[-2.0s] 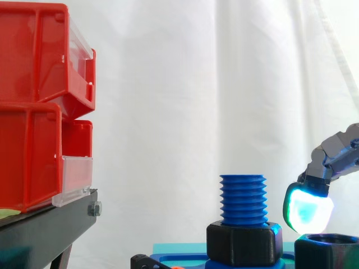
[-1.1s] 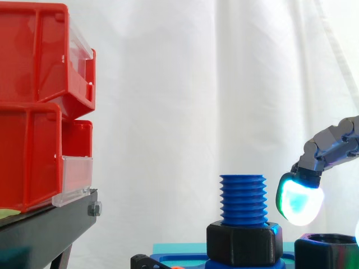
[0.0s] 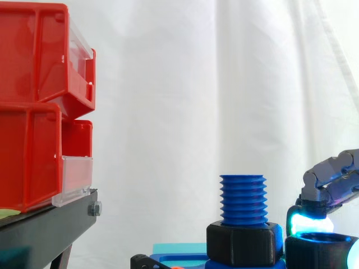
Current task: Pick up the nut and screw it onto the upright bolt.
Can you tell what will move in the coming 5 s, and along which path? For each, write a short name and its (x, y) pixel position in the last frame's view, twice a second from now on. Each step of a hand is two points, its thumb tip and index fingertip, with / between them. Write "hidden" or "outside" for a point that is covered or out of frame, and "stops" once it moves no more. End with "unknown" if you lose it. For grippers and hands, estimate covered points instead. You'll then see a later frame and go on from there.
black hex nut: (323, 253) (331, 248) (353, 192) (300, 108) (226, 102) (212, 137) (219, 145) (226, 154) (227, 156) (225, 154) (228, 149)
robot hand with glowing fingertips: (356, 259)/(310, 248) (358, 255)/(322, 243) (358, 182)/(342, 196) (331, 93)/(287, 128) (254, 95)/(217, 120) (242, 133)/(204, 152) (254, 149)/(213, 170) (265, 165)/(221, 188) (269, 167)/(224, 189) (271, 153)/(230, 178) (272, 142)/(232, 170)

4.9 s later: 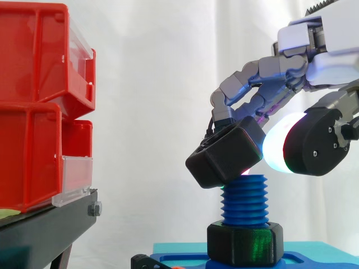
black hex nut: (225, 152) (237, 136) hidden hidden hidden hidden hidden hidden hidden hidden hidden
robot hand with glowing fingertips: (271, 150)/(229, 177) (274, 108)/(242, 143) (291, 88)/(257, 124) (303, 77)/(267, 114) (313, 73)/(274, 110) (358, 39)/(302, 70) (358, 53)/(329, 82) (358, 42)/(318, 72) stops

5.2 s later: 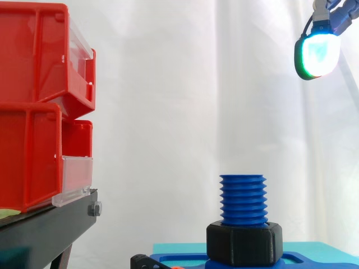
robot hand with glowing fingertips: (358, 41)/(316, 70) (358, 40)/(316, 69) (358, 39)/(307, 66) (358, 39)/(303, 65) (358, 39)/(301, 65) (358, 39)/(302, 65) (358, 39)/(304, 66) (358, 39)/(309, 68) (358, 40)/(313, 69) (358, 40)/(315, 69) (358, 40)/(316, 69)

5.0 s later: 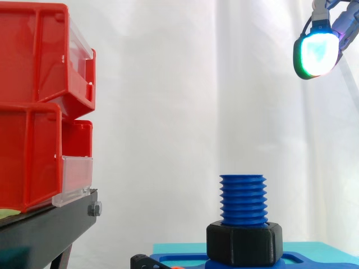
black hex nut: hidden hidden hidden hidden hidden hidden (263, 53) (258, 1) (253, 52) (295, 178) (333, 254)
human hand: outside outside outside outside outside outside (282, 59)/(248, 41) (280, 4)/(246, 0) (268, 49)/(238, 47) (300, 163)/(277, 162) (346, 238)/(311, 230)

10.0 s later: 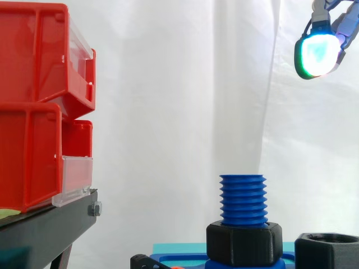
robot hand with glowing fingertips: (358, 41)/(316, 69) (358, 41)/(316, 69) (358, 48)/(338, 78) outside (358, 17)/(343, 41) (358, 12)/(344, 36) (358, 12)/(345, 35) (358, 14)/(346, 38) (358, 44)/(348, 61) (358, 81)/(350, 90) (358, 104)/(351, 106)

